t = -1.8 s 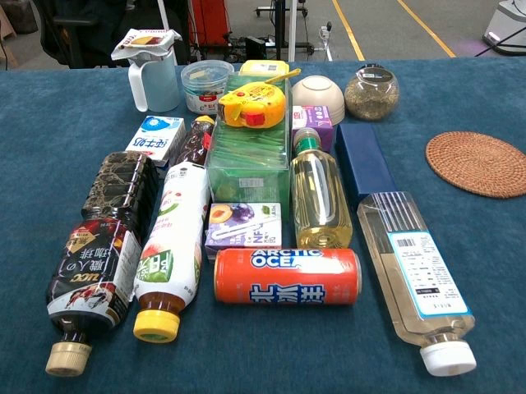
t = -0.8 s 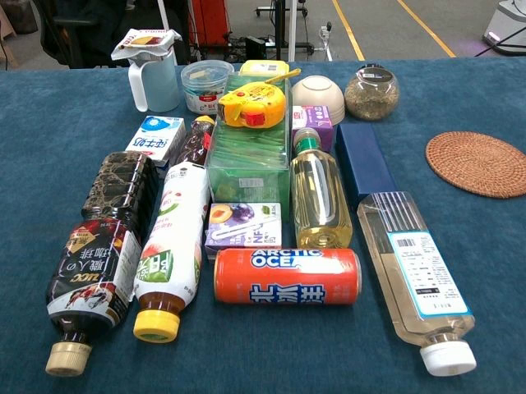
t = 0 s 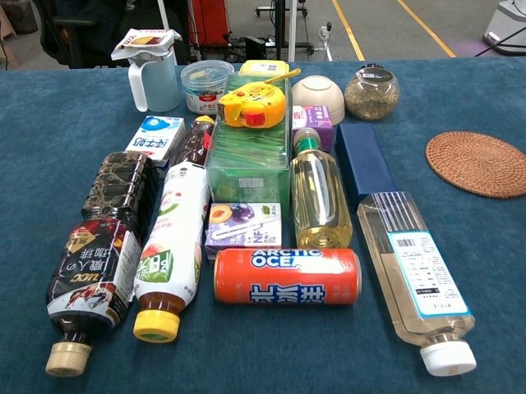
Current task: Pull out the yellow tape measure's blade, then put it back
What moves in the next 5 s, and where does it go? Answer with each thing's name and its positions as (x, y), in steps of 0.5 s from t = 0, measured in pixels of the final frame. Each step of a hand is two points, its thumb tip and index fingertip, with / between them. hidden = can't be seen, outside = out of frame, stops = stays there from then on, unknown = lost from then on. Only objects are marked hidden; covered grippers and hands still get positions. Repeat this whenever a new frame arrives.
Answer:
yellow tape measure: (254, 105) (254, 105) (254, 105) (254, 105) (254, 105) (254, 105) (258, 107) (264, 108) (282, 100) (327, 85) (367, 76)
right robot hand: outside outside (382, 102)/(324, 40) (324, 108)/(262, 61) (296, 113)/(234, 75) (292, 120)/(232, 87) (290, 124)/(238, 94) (291, 125)/(246, 94) (306, 120)/(266, 85) (348, 109)/(313, 68) (388, 102)/(354, 56)

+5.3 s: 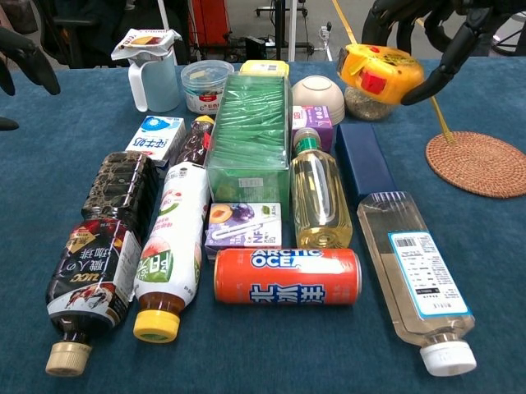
yellow tape measure: (382, 74) (388, 78) (394, 73) (382, 75) (358, 76) (346, 76) (339, 74) (331, 72) (326, 71) stops
right robot hand: (403, 101)/(370, 53) (408, 108)/(377, 57) (413, 105)/(386, 51) (401, 109)/(374, 53) (377, 110)/(350, 51) (365, 110)/(339, 52) (358, 109)/(333, 50) (348, 107)/(325, 48) (344, 106)/(320, 47) stops
left robot hand: (17, 126)/(57, 92) (89, 100)/(134, 85) (164, 71)/(202, 76) (219, 49)/(256, 54) (237, 48)/(270, 50) (253, 47)/(283, 45) (266, 48)/(291, 46) (277, 51)/(296, 48) (280, 55)/(296, 48) stops

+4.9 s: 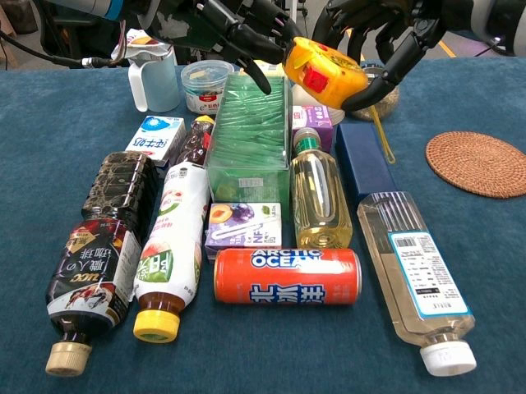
yellow tape measure: (325, 73) (329, 75) (332, 73) (334, 70) (337, 68) (345, 69) (355, 81) (353, 98) (356, 102) (362, 105) (369, 108)
right robot hand: (343, 108)/(320, 48) (345, 108)/(323, 50) (348, 108)/(326, 49) (348, 104)/(328, 47) (352, 101)/(332, 45) (360, 100)/(340, 46) (373, 111)/(350, 58) (377, 125)/(350, 72) (379, 128)/(352, 77) (385, 131)/(358, 81) (391, 133)/(365, 85)
left robot hand: (283, 57)/(298, 48) (280, 55)/(294, 51) (277, 53)/(296, 53) (274, 48)/(294, 49) (274, 43)/(291, 44) (265, 38)/(278, 36) (222, 39)/(235, 35) (162, 35)/(175, 28) (124, 32)/(138, 24) (87, 23)/(101, 17) (43, 19)/(58, 14)

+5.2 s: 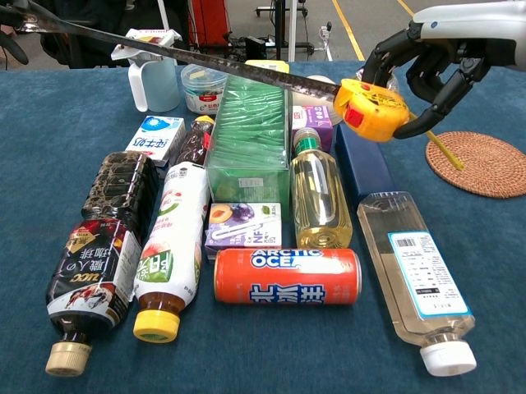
yellow tape measure: (372, 110) (359, 102) (336, 85) (317, 71) (316, 67) (325, 78) (331, 95) (310, 102) (274, 104) (261, 117) (261, 117)
right robot hand: (394, 135)/(367, 86) (382, 127)/(356, 79) (357, 111)/(334, 62) (338, 98)/(317, 48) (337, 92)/(315, 44) (345, 101)/(324, 56) (350, 115)/(329, 73) (328, 120)/(307, 81) (292, 121)/(270, 83) (287, 120)/(250, 63) (333, 97)/(298, 42)
left robot hand: (23, 19)/(39, 14) (49, 16)/(64, 12) (113, 21)/(127, 16) (177, 27)/(187, 22) (210, 34)/(223, 21) outside outside outside outside outside outside

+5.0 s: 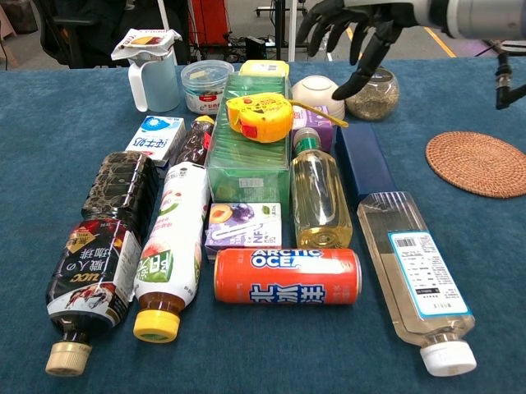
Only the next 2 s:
right robot hand: (333, 97)/(298, 42) (437, 70)/(433, 51) (502, 64)/(513, 48) outside outside

